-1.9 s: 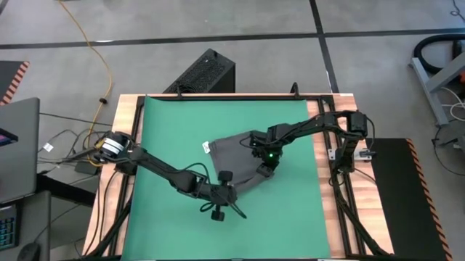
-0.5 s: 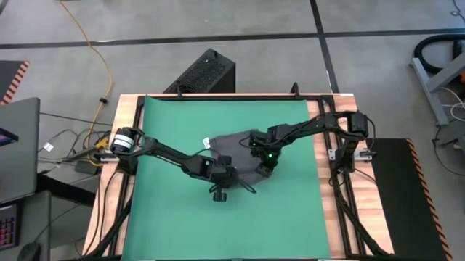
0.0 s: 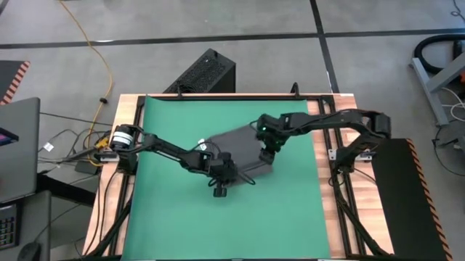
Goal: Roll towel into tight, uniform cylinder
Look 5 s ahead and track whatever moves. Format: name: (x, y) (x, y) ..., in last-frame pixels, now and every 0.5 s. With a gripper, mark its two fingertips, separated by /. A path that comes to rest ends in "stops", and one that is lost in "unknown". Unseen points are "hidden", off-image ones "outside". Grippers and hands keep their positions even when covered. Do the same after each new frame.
robot's right gripper: (259, 161)/(262, 156) (267, 175)/(267, 170) (268, 173)/(268, 169) (265, 168)/(265, 164) (262, 168)/(262, 165) (262, 161)/(261, 159) (265, 162)/(264, 160) (270, 175)/(269, 174) (265, 175)/(265, 174) (261, 164)/(261, 164) (259, 164)/(259, 164)

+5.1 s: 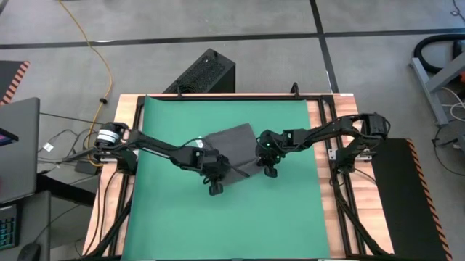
robot's left gripper: (226, 178)/(226, 178) (239, 175)/(239, 175) (235, 175)/(235, 175) (225, 173)/(225, 173) (226, 164)/(226, 164) (228, 173)/(228, 173) (225, 177)/(225, 177) (216, 165)/(216, 165) (231, 176)/(231, 176) (226, 171)/(226, 171) (222, 171)/(222, 171)

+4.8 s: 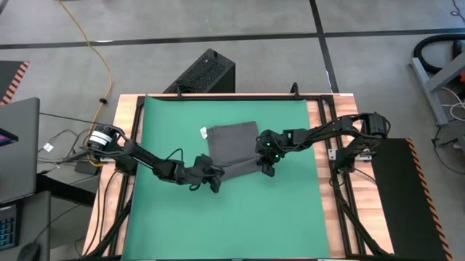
gray towel with white tag: (235, 151) (236, 149) (238, 146) (238, 144) stops
robot's left gripper: (225, 172)/(225, 172) (218, 167)/(218, 167) (219, 162)/(219, 162) (220, 160)/(220, 160) (231, 155)/(231, 155) (230, 157)/(230, 157) (228, 155)/(228, 155) (226, 155)/(226, 155) stops
robot's right gripper: (259, 163)/(260, 163) (259, 163)/(259, 162) (261, 163)/(261, 163) (260, 160)/(260, 159) (260, 160)/(260, 160) (260, 160)/(260, 160) (260, 160)/(260, 160) (260, 154)/(261, 152) (263, 164)/(260, 156) (263, 160)/(259, 150) (263, 156)/(262, 153)

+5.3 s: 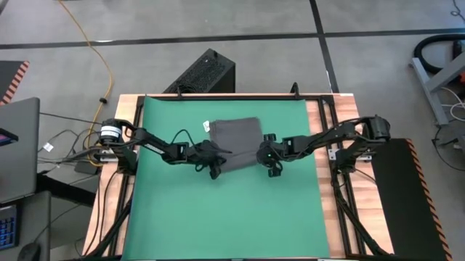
gray towel with white tag: (237, 144) (240, 154) (238, 155) (238, 158) (238, 157) (239, 154) stops
robot's left gripper: (224, 162)/(224, 162) (225, 174)/(225, 174) (224, 179)/(224, 179) (223, 186)/(223, 186) (214, 187)/(214, 187) (225, 173)/(225, 173) (229, 169)/(229, 169) (225, 165)/(225, 165) (221, 164)/(221, 164) (223, 168)/(223, 168) (221, 168)/(221, 168)
robot's right gripper: (263, 157)/(263, 156) (265, 168)/(265, 167) (264, 164)/(264, 163) (266, 165)/(266, 164) (265, 165)/(266, 165) (265, 165)/(266, 165) (265, 166)/(266, 165) (265, 166)/(266, 165) (264, 166)/(266, 165) (265, 163)/(269, 160) (273, 160)/(274, 155)

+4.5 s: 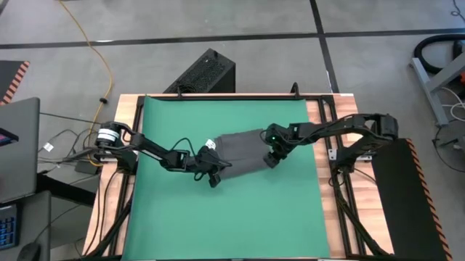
robot's left gripper: (223, 168)/(223, 168) (221, 168)/(221, 168) (221, 168)/(221, 168) (221, 168)/(221, 168) (223, 169)/(223, 169) (239, 162)/(239, 162) (241, 169)/(241, 169) (237, 174)/(237, 174) (237, 173)/(237, 173) (238, 175)/(238, 175) (235, 169)/(235, 169)

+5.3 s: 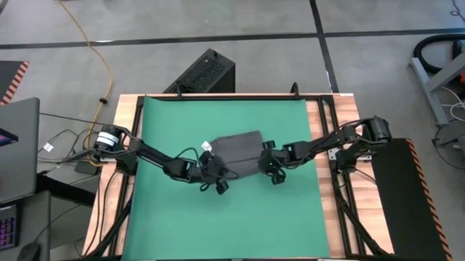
robot's left gripper: (230, 170)/(230, 170) (225, 166)/(225, 166) (226, 176)/(226, 176) (225, 181)/(225, 181) (224, 186)/(224, 186) (223, 190)/(223, 190) (231, 194)/(231, 194) (228, 180)/(228, 180) (228, 176)/(228, 176) (226, 163)/(226, 163) (219, 159)/(219, 159)

